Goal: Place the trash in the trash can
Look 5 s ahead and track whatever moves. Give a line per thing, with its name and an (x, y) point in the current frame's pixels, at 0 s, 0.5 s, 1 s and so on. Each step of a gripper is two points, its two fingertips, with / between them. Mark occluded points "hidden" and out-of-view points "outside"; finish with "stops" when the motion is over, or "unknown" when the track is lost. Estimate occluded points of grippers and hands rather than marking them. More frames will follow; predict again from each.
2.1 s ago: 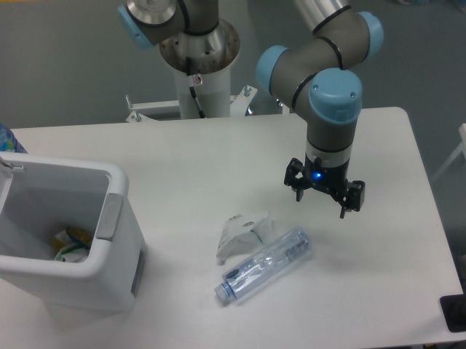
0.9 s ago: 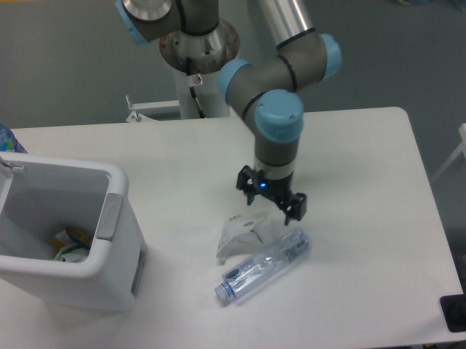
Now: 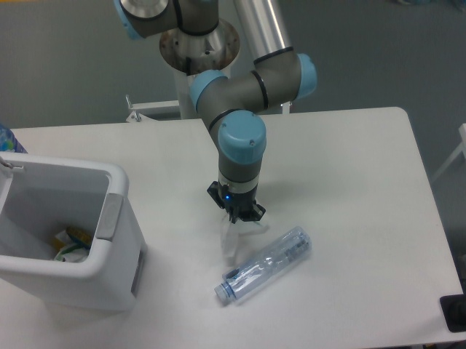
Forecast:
crumpled white wrapper: (237, 236) (232, 227) (213, 225) (156, 227) (98, 229) (69, 241) (73, 255) stops
gripper: (235, 220)/(235, 220) (221, 209)/(221, 209) (201, 207)/(201, 207) (159, 182)/(159, 182) (82, 174)/(60, 162) (80, 186)/(27, 153) (198, 252)/(141, 230) (256, 280)/(213, 257) (252, 277)/(216, 253) (255, 288)/(224, 262) (247, 297)/(217, 270)

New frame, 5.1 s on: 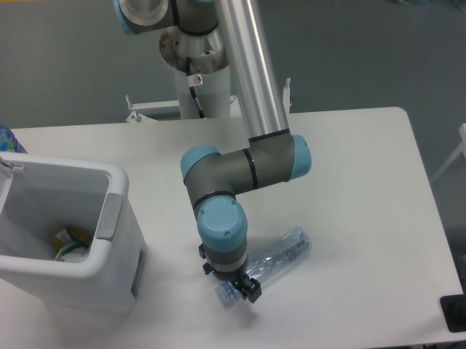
clear plastic bottle: (265, 265) (267, 265) (281, 261) (259, 267) (214, 249) (129, 203) (63, 188) (36, 211) (42, 244) stops
gripper: (246, 297)/(217, 270) (239, 293)/(223, 279) (249, 292)/(233, 279) (253, 308)/(230, 297) (207, 264)/(178, 247) (121, 218)/(88, 193) outside (2, 197)/outside (85, 220)/(26, 171) (278, 237)/(223, 213) (351, 222)/(303, 207)

